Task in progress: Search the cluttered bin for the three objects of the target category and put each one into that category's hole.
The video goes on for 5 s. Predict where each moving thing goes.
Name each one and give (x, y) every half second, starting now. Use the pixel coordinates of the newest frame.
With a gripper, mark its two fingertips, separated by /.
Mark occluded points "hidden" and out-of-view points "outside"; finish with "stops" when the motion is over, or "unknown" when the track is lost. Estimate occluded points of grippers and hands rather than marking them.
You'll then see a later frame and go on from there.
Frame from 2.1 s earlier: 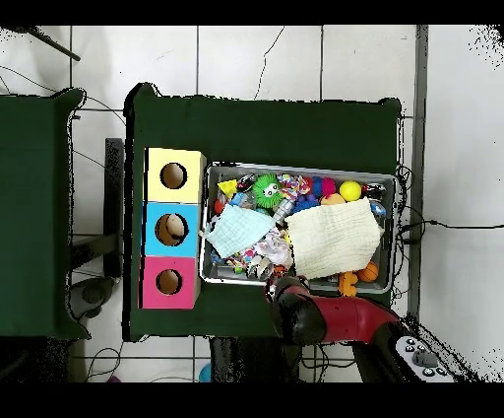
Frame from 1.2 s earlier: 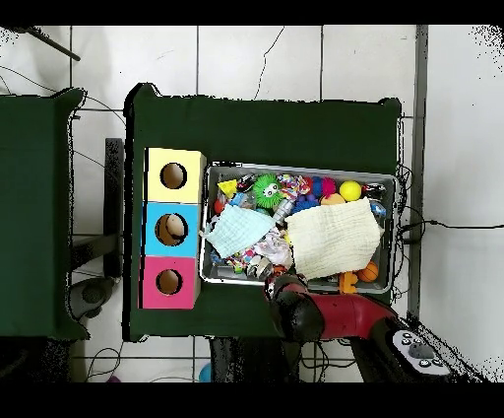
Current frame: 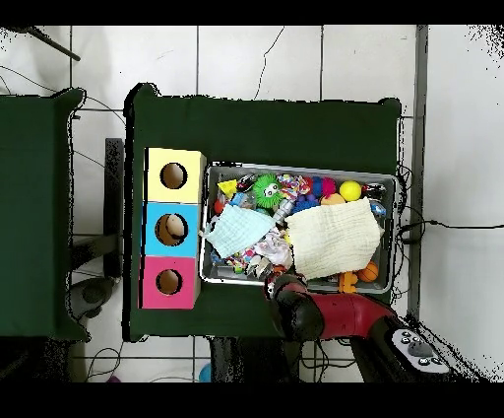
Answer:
small orange ball with black stripes: (279, 274) (279, 274) (279, 274) (280, 274) (282, 270) (285, 259) (287, 249) (291, 242) (289, 239) (287, 248) (261, 257)
gripper: (276, 275)/(284, 273) (280, 275)/(280, 275) (280, 274)/(281, 274) (284, 276)/(284, 276) (289, 271)/(289, 271) (291, 261)/(291, 261) (294, 252)/(295, 252) (297, 245)/(298, 245) (295, 244)/(296, 243) (288, 257)/(288, 257) (264, 265)/(264, 265)

